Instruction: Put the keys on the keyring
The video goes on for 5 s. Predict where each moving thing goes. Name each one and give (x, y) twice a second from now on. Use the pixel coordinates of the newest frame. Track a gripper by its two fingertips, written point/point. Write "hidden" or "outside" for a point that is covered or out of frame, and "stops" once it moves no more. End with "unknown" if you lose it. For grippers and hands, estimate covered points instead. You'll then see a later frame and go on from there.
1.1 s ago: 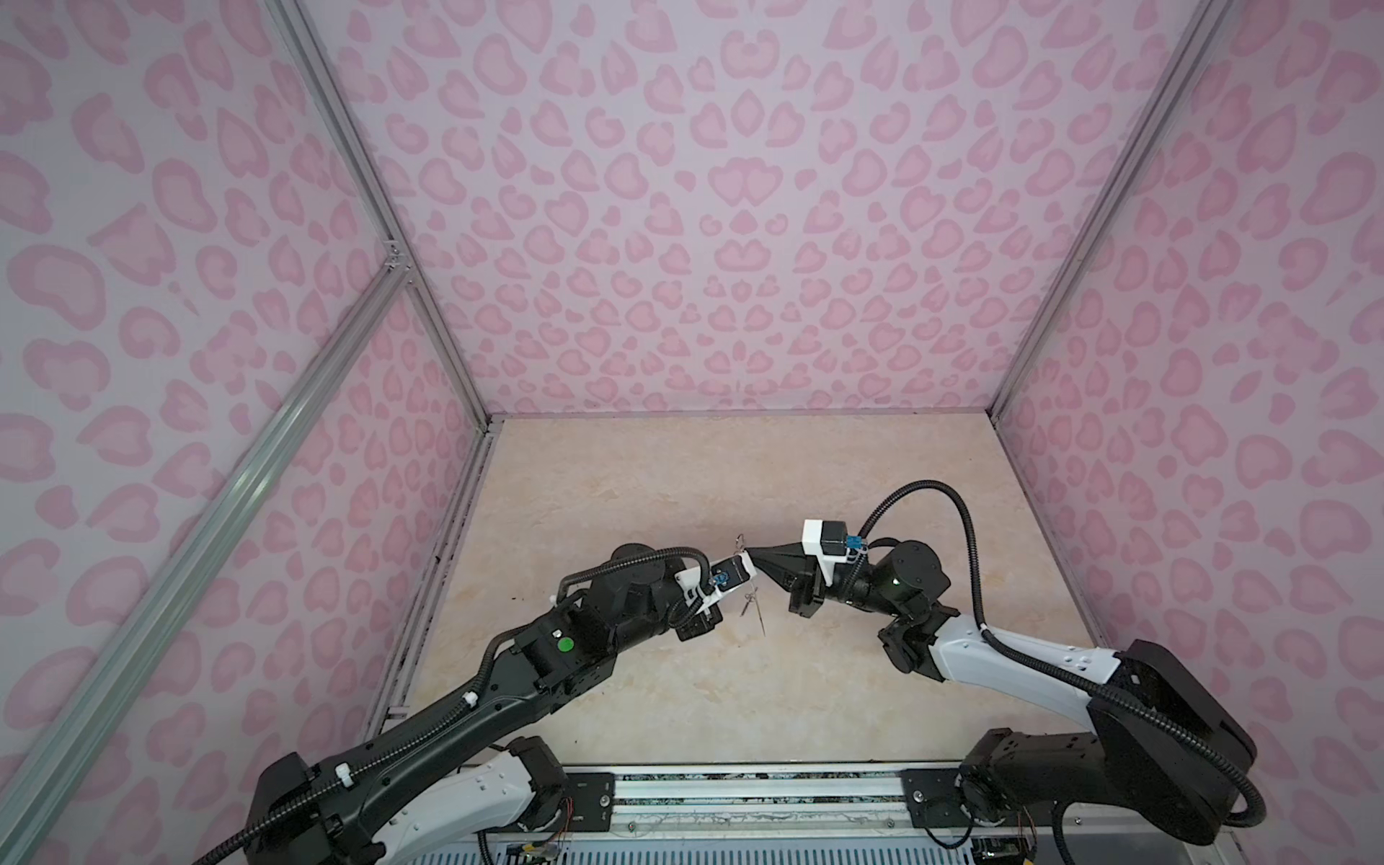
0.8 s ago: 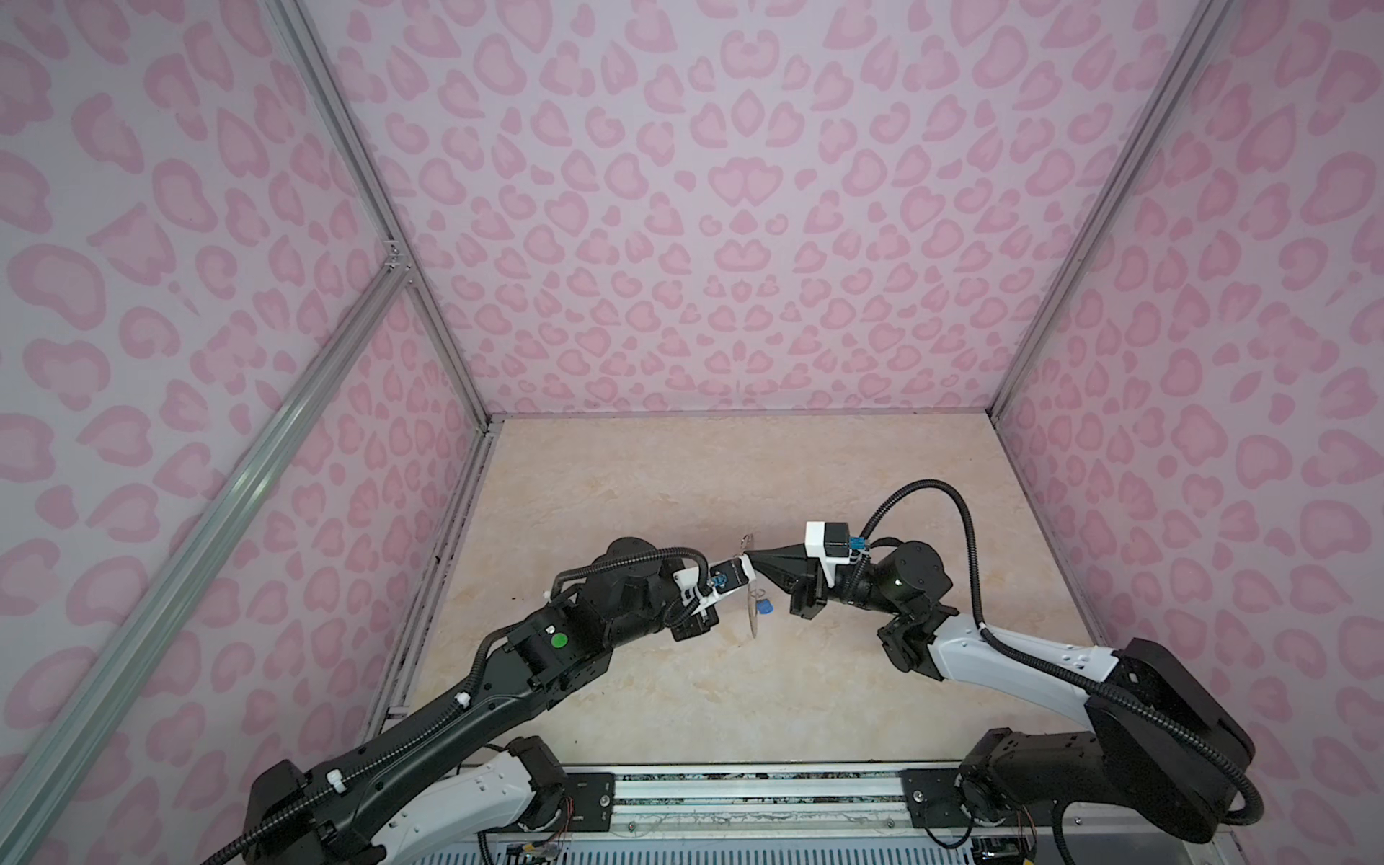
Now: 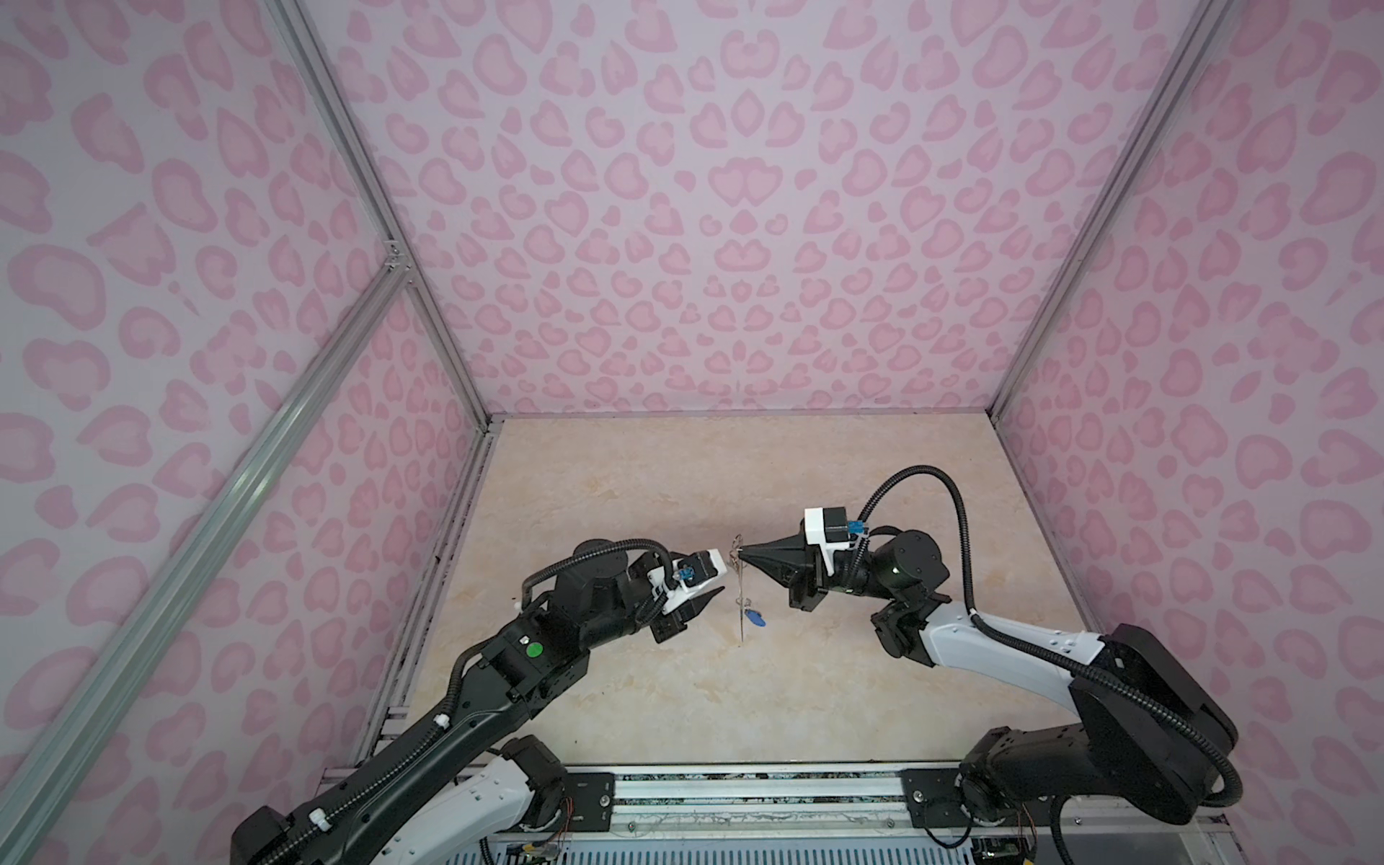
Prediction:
large flat metal keyring: (740, 593) (744, 606) (753, 605) (755, 600) (745, 607) (733, 613) (736, 616) (750, 606) (767, 584) (751, 576) (696, 573)
key with blue tag: (755, 618) (744, 628) (740, 626) (739, 618) (725, 631) (713, 648) (716, 660) (750, 636) (803, 583) (801, 563) (751, 564)
robot's left gripper: (710, 561)/(721, 587) (722, 572)/(730, 597) (732, 585)/(736, 601) (732, 587)/(735, 598) (730, 580)/(731, 583) (720, 582)/(720, 584) (728, 584)/(729, 586) (789, 557)/(790, 559) (742, 566)/(743, 568) (696, 578)/(697, 581) (633, 543)/(671, 577)
robot's right gripper: (740, 552)/(740, 551) (736, 566)/(735, 565) (730, 570)/(730, 569) (731, 569)/(731, 568) (731, 569)/(731, 568) (738, 581)/(738, 580) (763, 579)/(765, 566) (854, 531)/(867, 519) (860, 558)/(873, 547) (858, 558)/(872, 550) (884, 553)/(937, 539)

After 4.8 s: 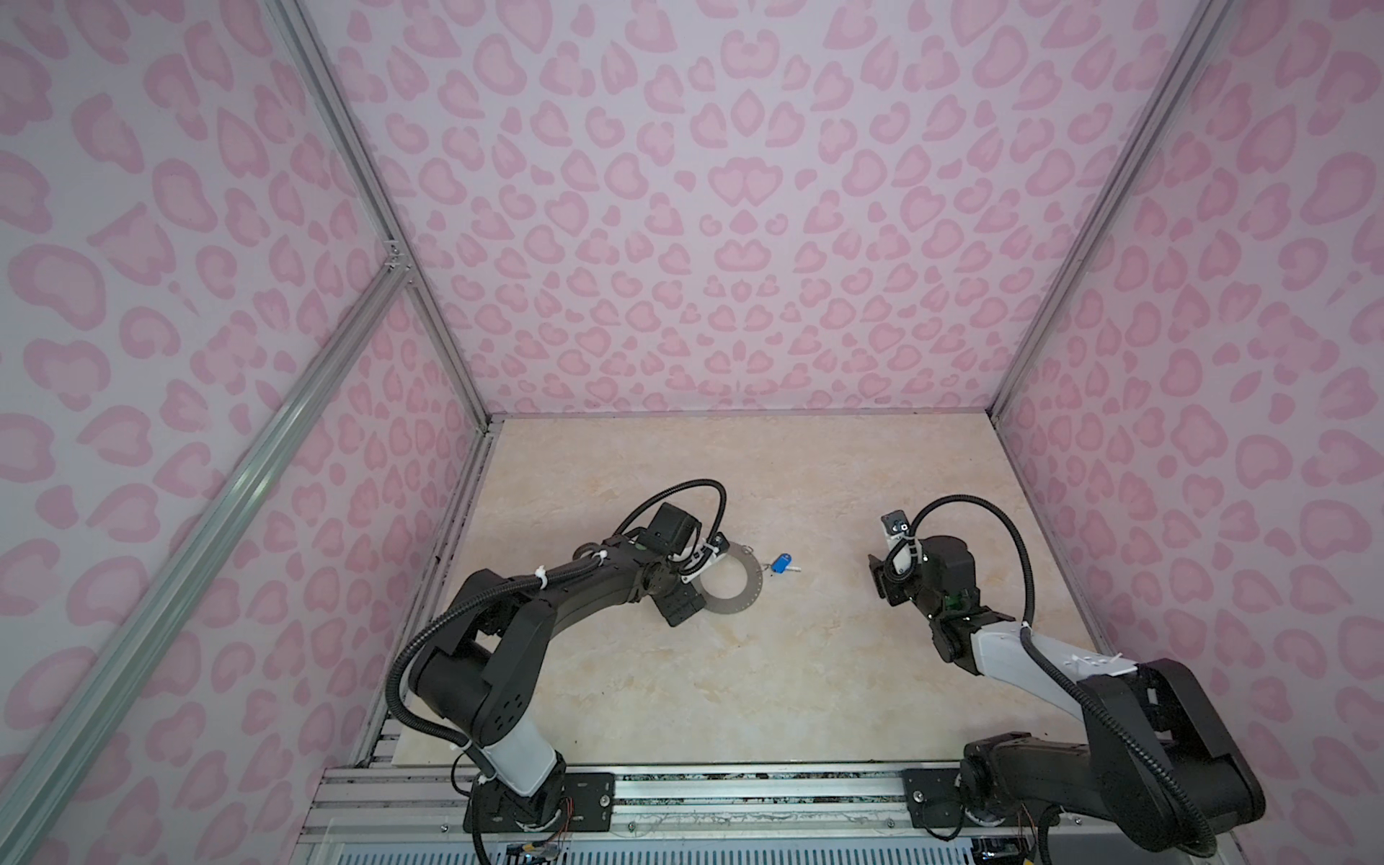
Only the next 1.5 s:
large flat metal keyring: (727, 577) (651, 567) stops
key with blue tag: (781, 564) (707, 562) stops
robot's left gripper: (666, 565)/(691, 605) (626, 530)/(669, 557) (577, 538)/(626, 550) (541, 534)/(592, 534)
robot's right gripper: (871, 558)/(906, 544) (895, 542)/(949, 532) stops

